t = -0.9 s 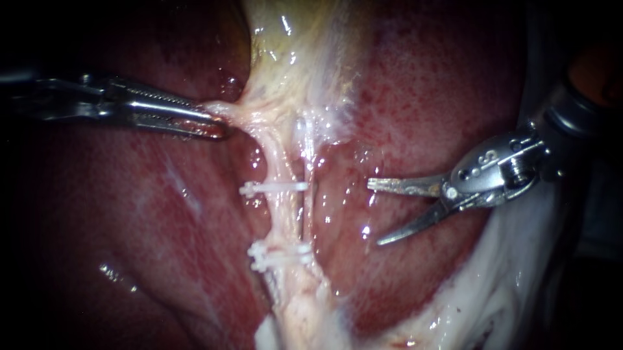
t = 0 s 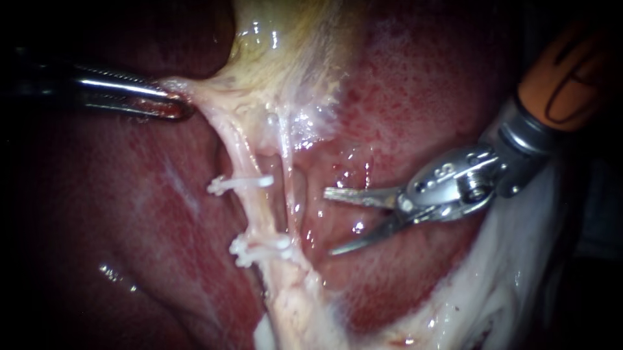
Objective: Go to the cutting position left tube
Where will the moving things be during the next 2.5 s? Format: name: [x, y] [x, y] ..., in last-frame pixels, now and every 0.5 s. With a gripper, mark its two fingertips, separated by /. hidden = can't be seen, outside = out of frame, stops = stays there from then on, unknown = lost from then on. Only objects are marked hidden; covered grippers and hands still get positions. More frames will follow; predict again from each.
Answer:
right gripper: [324, 193]/[329, 254] [281, 196]/[280, 244] [269, 196]/[269, 238] [230, 202]/[237, 243] [203, 206]/[213, 248] [192, 207]/[201, 251]

